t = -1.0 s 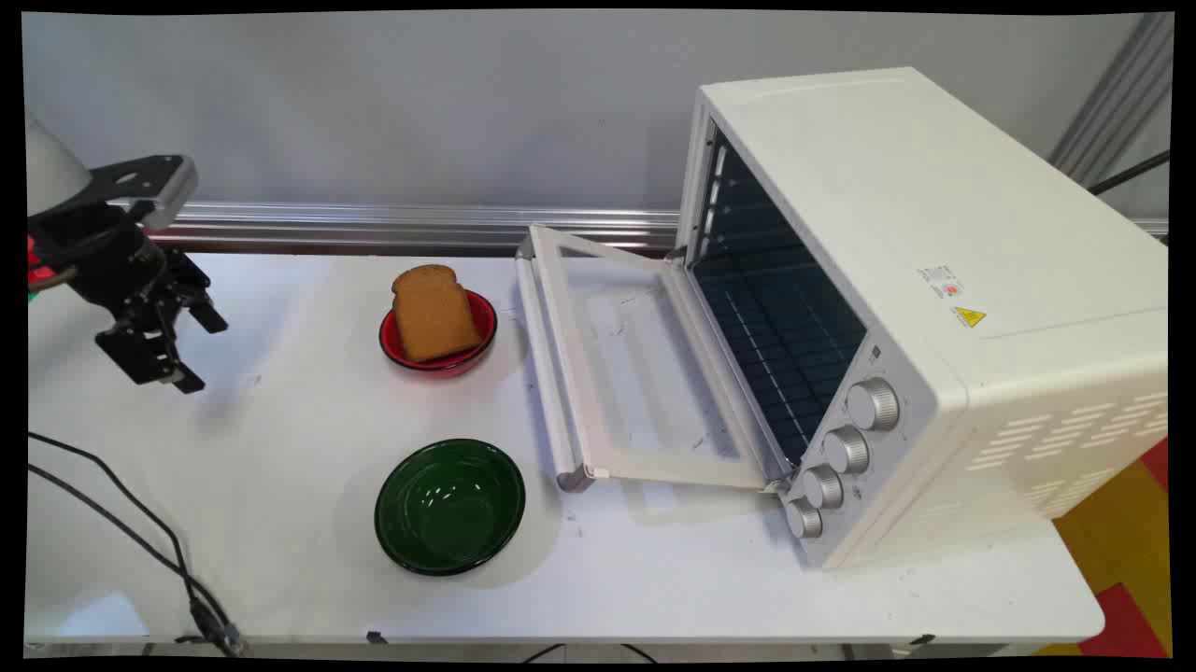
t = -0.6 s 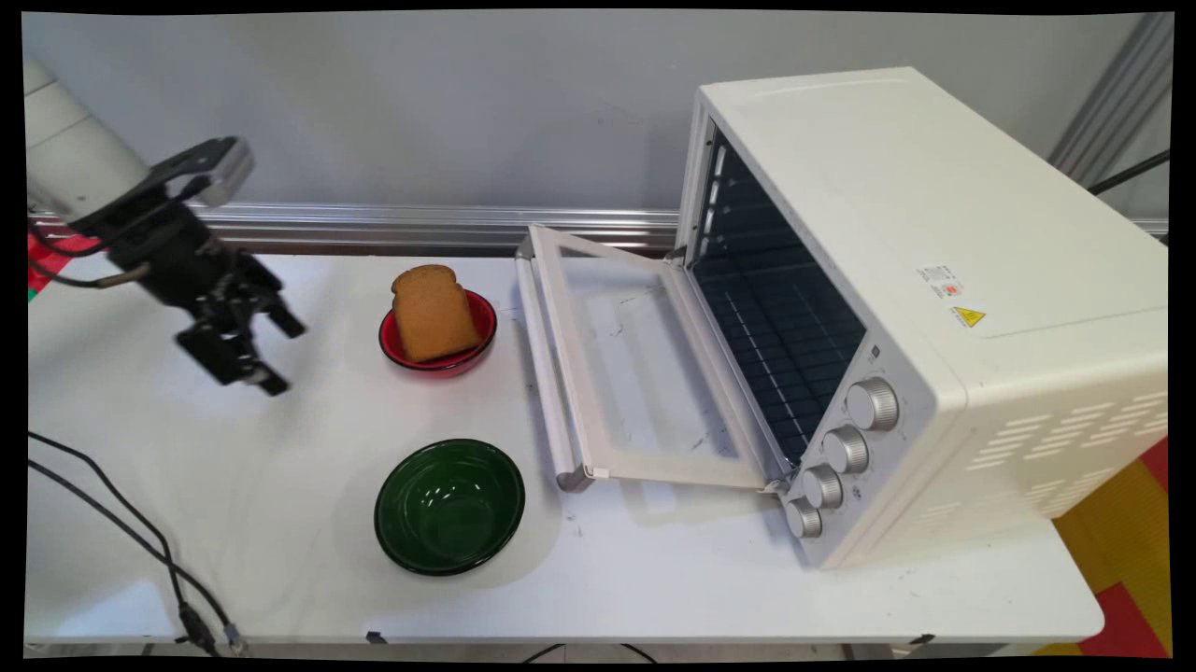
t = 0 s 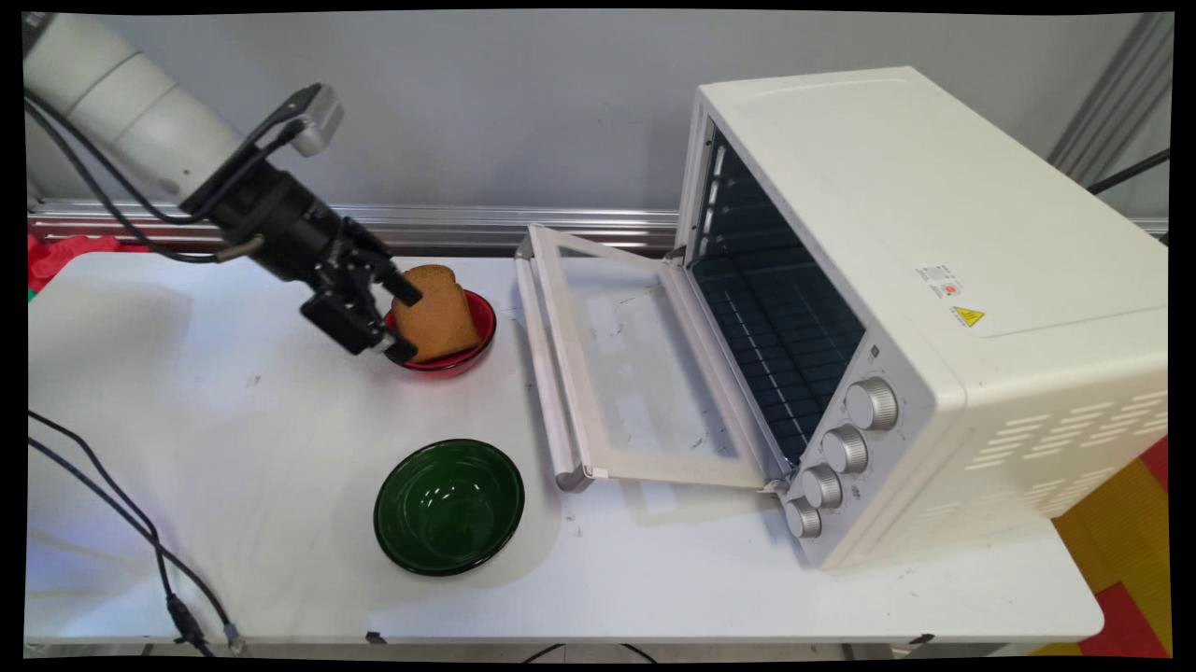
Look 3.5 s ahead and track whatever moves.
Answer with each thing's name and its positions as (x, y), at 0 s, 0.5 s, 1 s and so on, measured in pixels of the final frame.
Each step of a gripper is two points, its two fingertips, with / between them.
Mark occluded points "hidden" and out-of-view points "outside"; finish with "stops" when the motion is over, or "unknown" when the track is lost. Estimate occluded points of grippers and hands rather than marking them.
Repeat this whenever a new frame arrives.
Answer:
white toaster oven glass door: (637, 364) (637, 364) (637, 364) (637, 364) (637, 364) (639, 360) (654, 340) (676, 319)
black robot gripper: (407, 357)/(415, 299) (442, 339)/(445, 307) (460, 341)/(463, 333) (491, 372)/(495, 364) (523, 387)/(528, 379) (546, 378)/(550, 370) (583, 347)/(587, 340) (611, 308)/(615, 301)

